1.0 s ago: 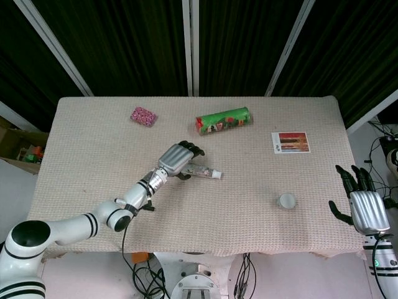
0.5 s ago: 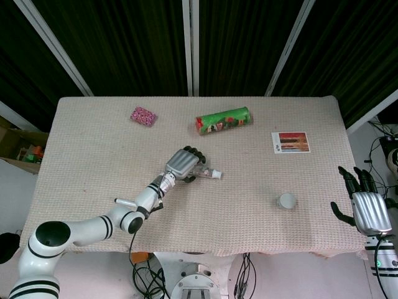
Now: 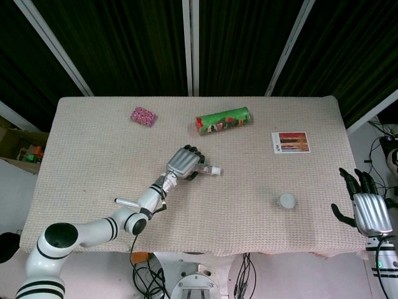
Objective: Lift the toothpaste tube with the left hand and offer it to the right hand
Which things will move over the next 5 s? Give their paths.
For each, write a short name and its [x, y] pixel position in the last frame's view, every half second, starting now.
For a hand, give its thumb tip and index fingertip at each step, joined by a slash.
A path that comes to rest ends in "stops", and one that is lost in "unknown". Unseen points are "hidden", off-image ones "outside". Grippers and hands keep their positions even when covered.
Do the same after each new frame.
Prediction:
floral toothpaste tube with white cap: [197, 168] [196, 161] [197, 167] [200, 177] [201, 179] [202, 180] [203, 180] [202, 179] [201, 177] [201, 174] [199, 170]
left robot hand: [197, 173]/[202, 163] [197, 166]/[198, 155] [198, 172]/[200, 161] [200, 181]/[205, 171] [203, 184]/[207, 174] [205, 184]/[208, 174] [206, 185]/[209, 174] [205, 184]/[208, 173] [205, 182]/[206, 171] [204, 179]/[204, 168] [202, 174]/[203, 163]
right robot hand: [333, 204]/[340, 169] [328, 199]/[335, 163] [282, 176]/[274, 153] [244, 181]/[234, 166] [238, 182]/[228, 169] [236, 182]/[226, 171] [233, 183]/[225, 172] [233, 182]/[225, 172] [231, 178]/[225, 169] [230, 177]/[227, 167] [234, 178]/[233, 169]

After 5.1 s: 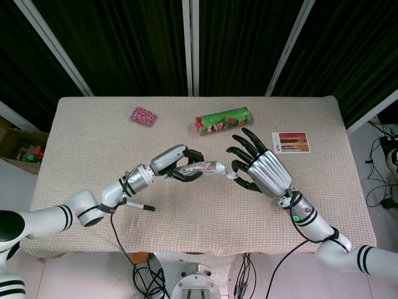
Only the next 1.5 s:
floral toothpaste tube with white cap: [198, 169] [196, 165] [188, 165] [175, 168]
left robot hand: [201, 173]/[203, 162] [199, 169]/[200, 158] [191, 169]/[192, 158] [178, 171]/[180, 160]
right robot hand: [235, 178]/[234, 170] [237, 178]/[237, 171] [257, 179]/[258, 171] [288, 180]/[291, 172]

